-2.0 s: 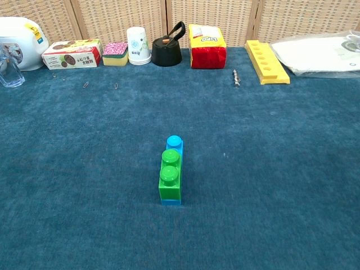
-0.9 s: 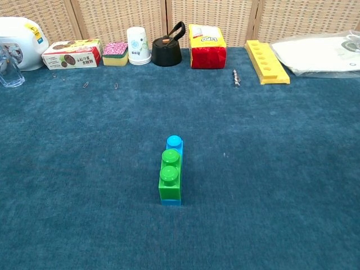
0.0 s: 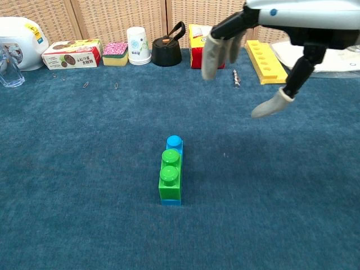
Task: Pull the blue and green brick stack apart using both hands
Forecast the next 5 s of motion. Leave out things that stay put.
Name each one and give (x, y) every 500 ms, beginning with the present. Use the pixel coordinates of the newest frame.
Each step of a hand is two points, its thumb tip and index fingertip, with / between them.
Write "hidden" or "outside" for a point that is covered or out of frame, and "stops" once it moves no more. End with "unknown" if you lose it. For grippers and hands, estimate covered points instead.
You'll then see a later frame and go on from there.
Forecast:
green two-stud brick: (170, 175) (170, 175) (170, 175) (170, 175) (170, 175) (170, 175) (170, 174) (168, 163) (175, 117) (206, 60) (230, 20)
blue four-stud brick: (172, 171) (172, 171) (172, 171) (172, 171) (172, 171) (172, 171) (172, 171) (171, 163) (175, 129) (193, 86) (209, 48)
right robot hand: (253, 115)/(208, 78) (202, 132)/(151, 105) (193, 156)/(143, 140) (188, 168)/(140, 155) (188, 176)/(142, 166) (189, 183)/(151, 173) (184, 186)/(159, 174) (176, 178)/(159, 157) (175, 136)/(166, 104) (195, 68)/(197, 33) (213, 18)/(221, 2)

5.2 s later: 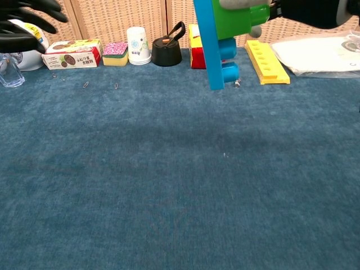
green two-stud brick: (237, 8) (253, 3) (250, 3) (241, 4) (236, 6) (231, 6) (229, 6) (234, 4) (247, 5) (264, 9) (265, 74)
blue four-stud brick: (215, 34) (227, 24) (223, 25) (214, 30) (210, 34) (206, 35) (204, 36) (202, 33) (176, 30) (136, 28) (75, 55)
left robot hand: (38, 43)/(60, 7) (114, 17)/(128, 2) (141, 8)/(151, 2) (160, 2)/(173, 1) (180, 1)/(191, 0) (192, 2)/(200, 0) (199, 3)/(204, 0) (195, 1)/(200, 0) (166, 0)/(171, 0) (125, 0)/(127, 0) (67, 48)/(79, 15)
right robot hand: (220, 2)/(229, 0) (238, 0)/(246, 0) (235, 0)/(243, 0) (225, 0)/(234, 0) (220, 0)/(229, 0) (215, 0)/(224, 0) (213, 0)/(222, 0) (217, 0)/(226, 0) (230, 0)/(239, 0) (249, 1)/(256, 0) (255, 84)/(256, 47)

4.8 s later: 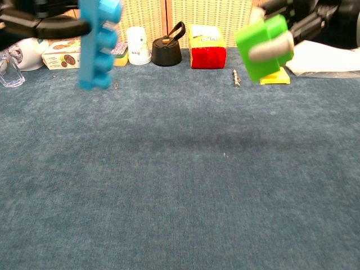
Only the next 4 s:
green two-stud brick: (264, 48) (265, 113) (264, 131) (254, 145) stops
blue four-stud brick: (98, 40) (39, 77) (33, 86) (62, 100) (102, 123) (110, 130) stops
left robot hand: (89, 27)/(90, 3) (34, 79)/(63, 33) (32, 87)/(56, 40) (63, 102)/(83, 59) (103, 122)/(120, 87) (82, 101)/(98, 49) (6, 73)/(13, 1) outside outside
right robot hand: (250, 55)/(256, 12) (261, 127)/(256, 100) (268, 141)/(256, 120) (273, 122)/(250, 94) (280, 97)/(258, 64) (303, 81)/(285, 46) (340, 90)/(326, 56) outside outside

